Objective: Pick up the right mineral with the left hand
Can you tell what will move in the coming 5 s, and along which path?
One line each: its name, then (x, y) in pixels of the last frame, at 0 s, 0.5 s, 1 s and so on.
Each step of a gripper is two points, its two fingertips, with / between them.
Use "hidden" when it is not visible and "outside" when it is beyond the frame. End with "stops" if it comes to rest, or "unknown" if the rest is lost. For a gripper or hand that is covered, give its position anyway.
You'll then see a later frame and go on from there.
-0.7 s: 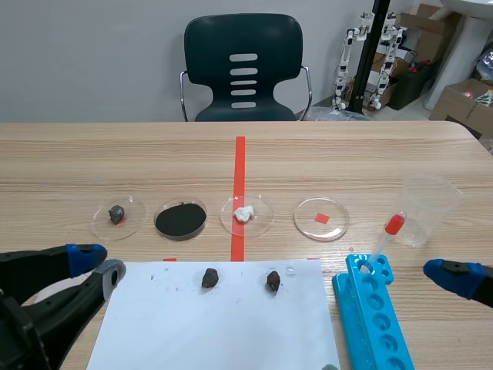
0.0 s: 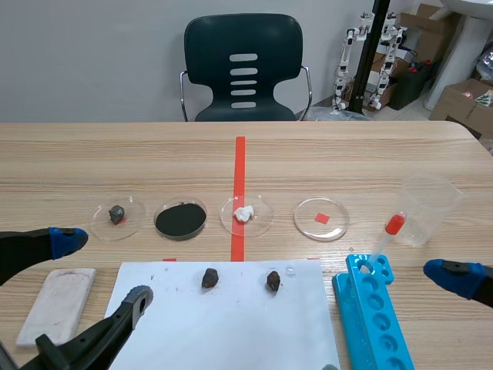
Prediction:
robot's left gripper: (67, 259)/(121, 303) (80, 290)/(128, 334) (150, 244)/(201, 269) (168, 247)/(219, 262) (224, 255)/(274, 274) (240, 263)/(289, 282) (245, 274)/(287, 291) (252, 275)/(281, 287) (261, 277)/(275, 283) (264, 279)/(273, 283) (227, 225)/(236, 227)

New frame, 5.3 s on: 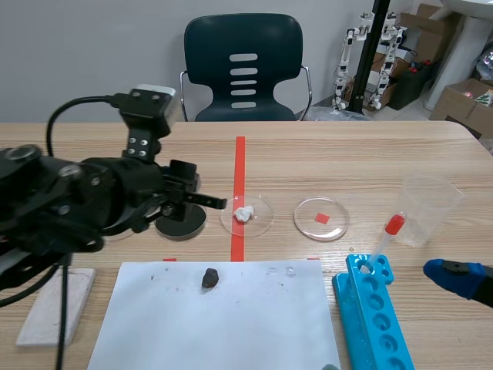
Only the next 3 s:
dark brown mineral: hidden (100, 178) (103, 202) (105, 225) (106, 234) stops
robot's left gripper: (172, 185)/(181, 187) (83, 188)/(93, 194) (86, 252)/(95, 264) (86, 246)/(95, 258) stops

